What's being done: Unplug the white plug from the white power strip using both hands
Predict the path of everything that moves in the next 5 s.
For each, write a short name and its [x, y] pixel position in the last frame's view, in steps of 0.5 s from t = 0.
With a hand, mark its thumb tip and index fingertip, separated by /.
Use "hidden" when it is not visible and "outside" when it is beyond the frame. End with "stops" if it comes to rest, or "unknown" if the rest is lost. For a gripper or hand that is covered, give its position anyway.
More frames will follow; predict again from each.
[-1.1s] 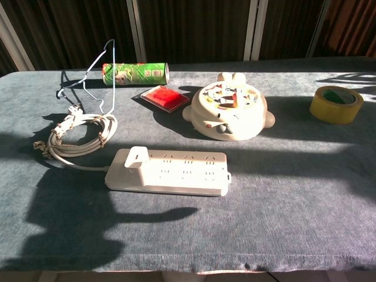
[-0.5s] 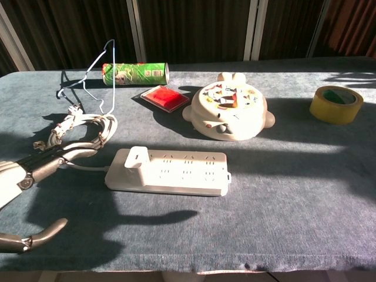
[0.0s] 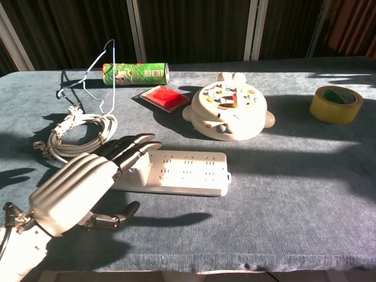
white plug: [137, 166] [137, 166] [137, 165] [135, 163] [134, 161] [136, 160] [134, 160] [130, 153] [100, 132] [33, 155] [14, 168]
left robot hand: [138, 203]/[162, 145] [154, 194]/[178, 141] [150, 187]/[173, 141] [146, 183]/[166, 149] [145, 180]/[160, 159] [148, 179]/[164, 158] [146, 177]/[162, 157] [141, 166]/[155, 148] [111, 144]/[126, 124] [40, 163]/[55, 140] [7, 155]/[17, 109]
right robot hand: outside outside outside outside outside [282, 230]/[232, 162] [221, 216]/[182, 173] [215, 197]/[177, 175] [235, 181]/[196, 146] [290, 132]/[246, 71] outside

